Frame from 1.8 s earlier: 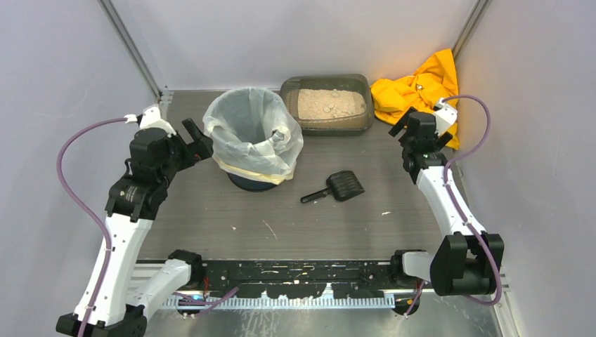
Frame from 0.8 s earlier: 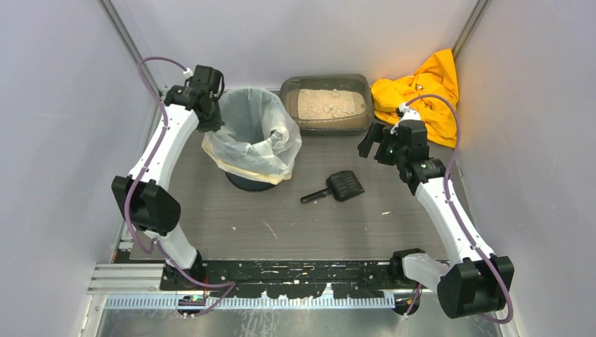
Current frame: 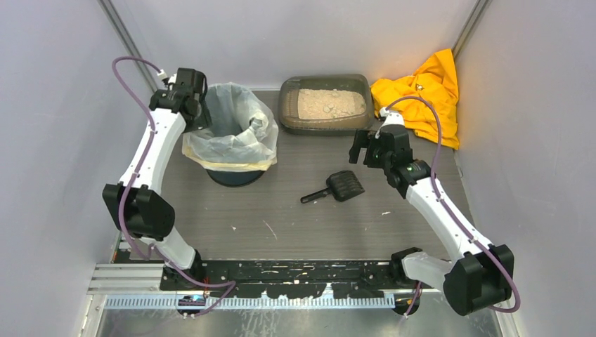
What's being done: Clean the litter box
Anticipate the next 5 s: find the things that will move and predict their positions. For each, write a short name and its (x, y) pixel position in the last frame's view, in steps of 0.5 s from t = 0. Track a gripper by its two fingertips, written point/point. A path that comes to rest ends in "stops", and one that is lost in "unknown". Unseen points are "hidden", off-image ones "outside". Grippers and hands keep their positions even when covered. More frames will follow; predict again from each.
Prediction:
dark litter box with sand: (327, 104) (327, 104) (327, 104) (327, 105) (330, 111) (336, 120) (339, 124) (339, 121) (341, 114) (339, 119) (336, 128)
robot's left gripper: (170, 135)/(199, 127) (156, 131)/(188, 116) (171, 149)/(201, 136) (175, 152)/(205, 139) (178, 153)/(207, 140) (181, 152)/(210, 140) (182, 153)/(211, 141) stops
robot's right gripper: (352, 152)/(379, 154) (359, 140)/(386, 147) (354, 96)/(377, 102) (366, 110)/(380, 113) (373, 119)/(379, 120) (383, 130)/(389, 130) (379, 117)/(403, 121) (382, 123)/(396, 127) (387, 121)/(391, 122) (383, 122)/(387, 121) (380, 121)/(406, 118)

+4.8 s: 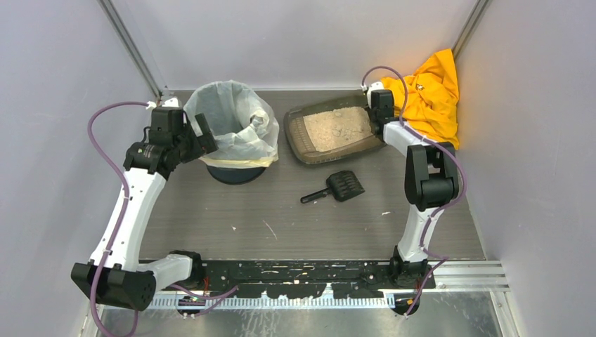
dark litter box with sand: (336, 128) (336, 128) (336, 128) (336, 128) (334, 126) (330, 125) (335, 125) (328, 130) (322, 138) (317, 146) (317, 146)
black slotted scoop: (338, 187) (338, 187) (338, 187) (338, 187) (338, 187) (338, 187) (338, 188) (338, 191) (338, 198) (337, 205) (337, 206)
small beige litter clump: (337, 128) (337, 128) hidden hidden (333, 126) (330, 126) (336, 124) (327, 130) (319, 137) (311, 144) (311, 144)
robot's right gripper: (383, 123)/(391, 120) (379, 111)/(405, 117) (350, 121)/(375, 130) (365, 118)/(383, 135) (358, 136)/(366, 147) (361, 134)/(366, 139) (373, 121)/(378, 123) (366, 120)/(371, 120) (344, 129)/(348, 128) (335, 147)/(358, 141) (328, 144)/(355, 138)

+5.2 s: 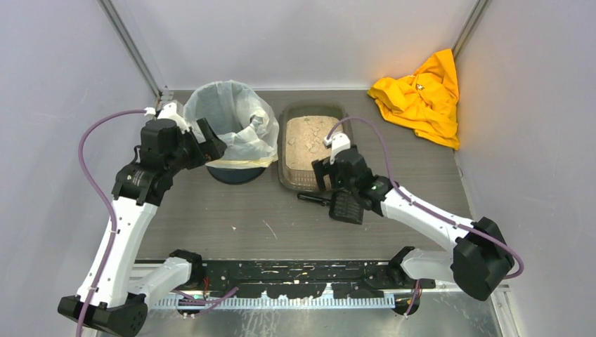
black slotted scoop: (337, 206) (337, 206) (337, 206) (337, 206) (337, 206) (337, 206) (337, 208) (336, 212) (335, 212) (337, 192) (336, 170)
robot's right gripper: (318, 177)/(343, 166) (314, 203)/(337, 188) (310, 204)/(331, 187) (309, 207)/(331, 190) (314, 212)/(336, 194) (314, 217)/(333, 198) (312, 213)/(327, 198) (321, 204)/(321, 204) (323, 201)/(324, 201) (326, 192)/(326, 192) (326, 148)/(326, 147)

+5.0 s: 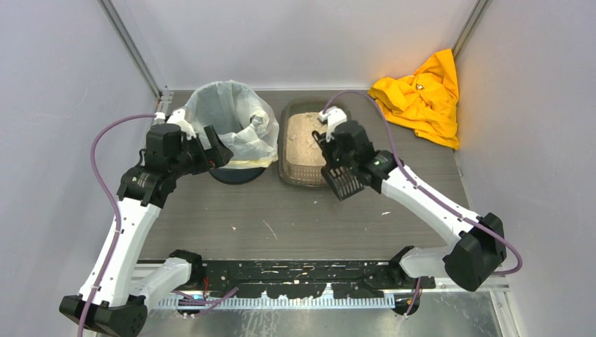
black slotted scoop: (338, 173) (314, 127) (323, 91) (319, 90) (316, 93) (321, 88) (319, 88) (313, 93) (311, 93) (309, 96) (309, 118)
robot's left gripper: (206, 160)/(231, 152) (233, 139)/(252, 134) (265, 128)/(277, 127) (294, 123)/(307, 125) (308, 111)/(315, 115) (305, 121)/(311, 128) (299, 97)/(307, 104) (313, 100)/(318, 104) (310, 102)/(311, 102) (303, 109)/(304, 110) (296, 125)/(297, 126)
robot's right gripper: (325, 153)/(326, 153) (303, 106)/(304, 106) (320, 62)/(320, 62) (308, 65)/(308, 65) (307, 70)/(306, 70) (316, 60)/(316, 60) (314, 63)/(313, 63) (303, 69)/(303, 68) (302, 69)/(302, 69) (316, 64)/(310, 60) (343, 81)/(365, 85)

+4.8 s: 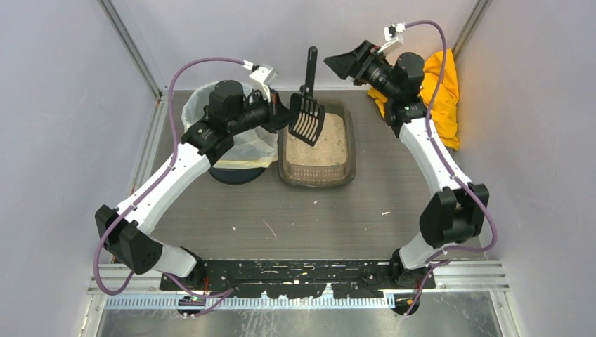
black slotted scoop: (307, 108) (312, 133) (310, 140) (315, 149) (316, 150) (316, 149) (317, 145) (317, 132) (316, 119) (317, 118) (317, 122)
robot's left gripper: (297, 116)/(297, 116) (300, 133)/(301, 133) (296, 137)/(297, 138) (302, 144)/(302, 144) (301, 143)/(302, 143) (301, 142)/(302, 143) (288, 128)/(304, 144) (271, 118)/(295, 131) (264, 121)/(289, 131) (239, 127)/(267, 134) (237, 132)/(264, 139)
robot's right gripper: (326, 60)/(339, 63) (364, 106)/(388, 116) (348, 122)/(364, 126) (331, 122)/(344, 125) (331, 127)/(340, 129) (335, 130)/(337, 131) (336, 127)/(339, 127) (345, 115)/(348, 117) (332, 109)/(335, 110) (329, 104)/(332, 105) (323, 109)/(326, 109)

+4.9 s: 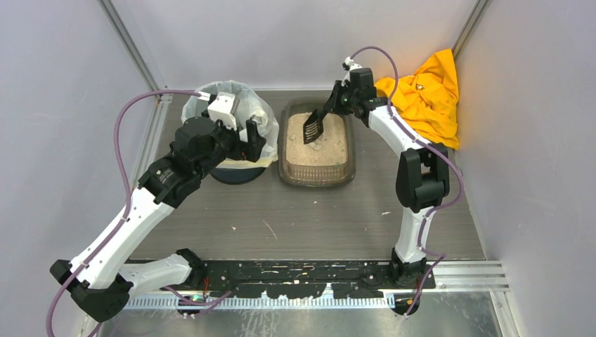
black slotted scoop: (318, 122) (312, 126) (311, 127) (316, 129) (326, 123) (337, 109) (326, 116) (324, 121) (330, 122) (332, 121) (325, 105)
small beige litter clump: (311, 142) (311, 142) (310, 141) (305, 136) (311, 126) (323, 107) (314, 117) (314, 123) (319, 121) (321, 120) (314, 104)
robot's left gripper: (237, 132)/(265, 139) (236, 134)/(263, 141) (237, 136)/(265, 143) (238, 137)/(265, 144) (233, 141)/(261, 146) (231, 140)/(259, 144) (232, 141)/(260, 145) (233, 144)/(261, 147) (237, 143)/(264, 147) (240, 145)/(267, 149) (228, 146)/(258, 147)
robot's right gripper: (325, 108)/(329, 108) (321, 113)/(324, 114) (323, 116)/(325, 118) (332, 119)/(334, 120) (344, 111)/(345, 113) (363, 108)/(363, 110) (356, 112)/(356, 114) (349, 118)/(349, 120) (352, 121)/(352, 123) (360, 114)/(359, 116) (359, 101)/(359, 104)

